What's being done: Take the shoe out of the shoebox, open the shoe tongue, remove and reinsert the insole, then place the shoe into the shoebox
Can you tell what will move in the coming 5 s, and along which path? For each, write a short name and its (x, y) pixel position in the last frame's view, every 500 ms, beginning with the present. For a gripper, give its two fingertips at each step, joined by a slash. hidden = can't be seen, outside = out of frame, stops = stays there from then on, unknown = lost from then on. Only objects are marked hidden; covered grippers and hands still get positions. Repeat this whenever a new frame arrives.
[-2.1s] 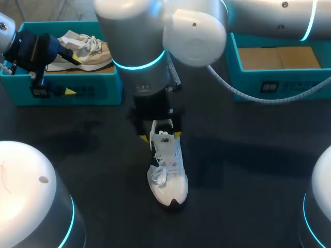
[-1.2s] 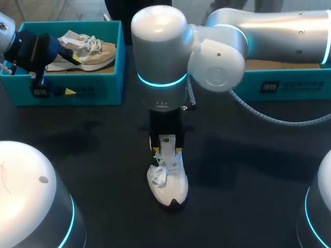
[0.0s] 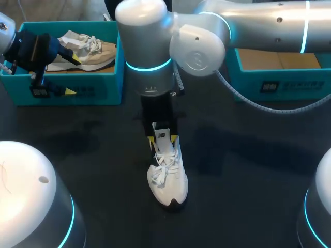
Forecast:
robot's right gripper: (156, 141)/(170, 140) (154, 143)/(168, 142) (162, 145)/(172, 144) (164, 139)/(171, 139) (160, 138)/(167, 137) (161, 135)/(170, 134) (161, 131)/(171, 129) (153, 126)/(168, 115) (154, 130)/(167, 108) (161, 120)/(166, 97) (165, 124)/(166, 102)

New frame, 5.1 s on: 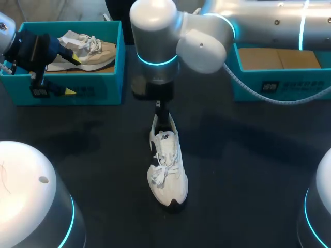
white sneaker with black toe tip: (167, 161) (167, 160) (169, 152) (171, 140) (174, 129) (176, 122) (178, 115) (200, 103) (241, 89) (262, 77) (277, 66)
robot's right gripper: (165, 125)/(166, 103) (165, 124)/(166, 110) (166, 120)/(167, 118) (166, 110)/(167, 108) (173, 85)/(173, 82) (174, 72)/(174, 69) (174, 72)/(174, 69) (189, 65)/(189, 62) (231, 51)/(231, 49) (265, 33)/(264, 31) (277, 24)/(277, 21)

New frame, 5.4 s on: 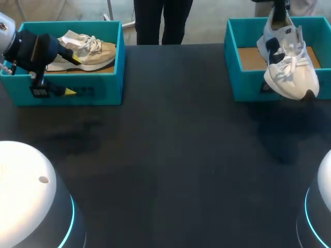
white sneaker with black toe tip: (289, 57) (304, 47) (323, 37) (313, 35) (304, 32) (301, 27) (299, 22) (298, 20) (299, 19) (297, 19) (294, 25)
robot's right gripper: (277, 24)/(277, 21) (297, 18)/(297, 15) (323, 13)/(324, 11) outside outside outside outside outside outside outside outside

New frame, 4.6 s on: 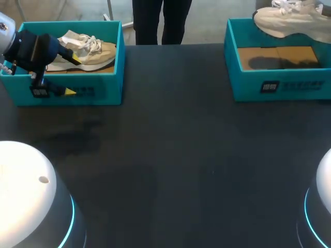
white sneaker with black toe tip: (297, 20) (294, 26) (291, 35) (289, 43) (288, 49) (287, 53) (287, 55) (289, 55) (290, 56) (290, 57) (289, 62)
robot's right gripper: outside outside outside outside (329, 52)/outside (327, 55)/(330, 55) (328, 56)/(330, 56) (330, 55)/outside outside outside outside

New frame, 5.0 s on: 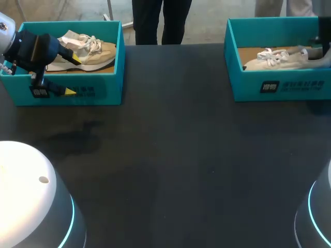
white sneaker with black toe tip: (289, 62) (289, 67) (289, 70) stops
robot's left gripper: (79, 66)/(74, 92) (79, 66)/(74, 92) (79, 66)/(74, 92) (79, 66)/(74, 92) (79, 66)/(74, 92) (79, 66)/(74, 92) (79, 66)/(74, 92) (78, 64)/(73, 91) (59, 41)/(45, 66) (61, 41)/(40, 59) (57, 38)/(35, 55)
robot's right gripper: outside (330, 68)/outside (330, 73)/outside (325, 72)/outside (316, 63)/outside (306, 62)/outside (296, 67)/(325, 65) stops

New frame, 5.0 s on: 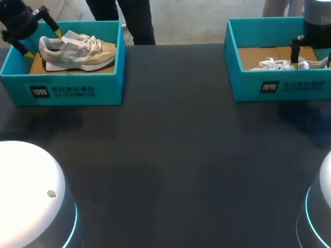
robot's left gripper: (57, 38)/(35, 55) (47, 42)/(23, 52) (42, 37)/(18, 41) (47, 33)/(23, 35) (48, 34)/(24, 36) (46, 36)/(24, 37) (45, 37)/(33, 38) (45, 41)/(34, 41) (49, 45)/(35, 44) (48, 50)/(36, 50) (47, 52)/(39, 52)

